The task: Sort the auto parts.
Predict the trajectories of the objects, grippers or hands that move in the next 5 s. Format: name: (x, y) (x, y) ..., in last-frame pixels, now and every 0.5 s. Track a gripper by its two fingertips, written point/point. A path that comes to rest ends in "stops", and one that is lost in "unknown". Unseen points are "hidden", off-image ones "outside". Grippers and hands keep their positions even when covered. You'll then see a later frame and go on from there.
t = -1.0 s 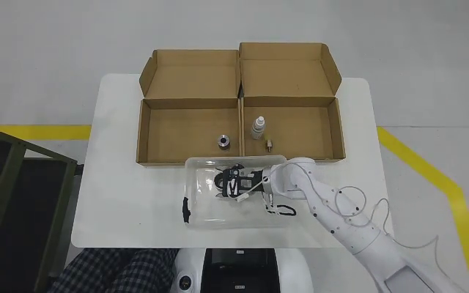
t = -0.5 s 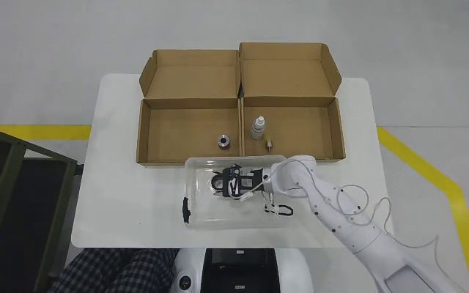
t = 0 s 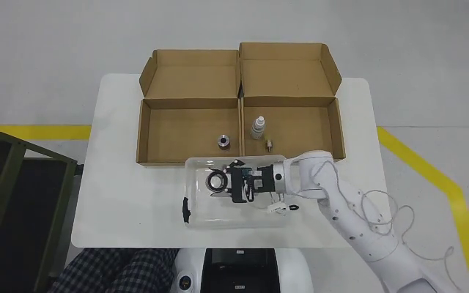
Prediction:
black cylindrical metal sleeve: (217, 181) (221, 168) (234, 143) (241, 136) (228, 133) (214, 131) (206, 130) hidden hidden hidden (212, 134)
robot's right gripper: (211, 195)/(210, 171) (216, 184)/(216, 156) (227, 161)/(231, 129) (233, 153)/(238, 120) (218, 154)/(222, 127) (204, 146)/(209, 124) (197, 137)/(203, 119) (198, 136)/(204, 119) (199, 138)/(205, 121) (195, 146)/(208, 107) (200, 147)/(214, 98)

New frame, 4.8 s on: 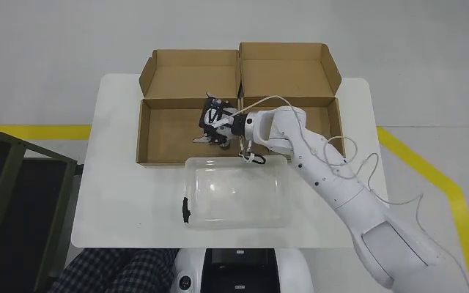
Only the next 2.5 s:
robot's right gripper: (194, 145)/(207, 98) (220, 147)/(240, 95) (276, 144)/(309, 97) (305, 158)/(342, 120) (330, 166)/(372, 132) (334, 164)/(378, 133)

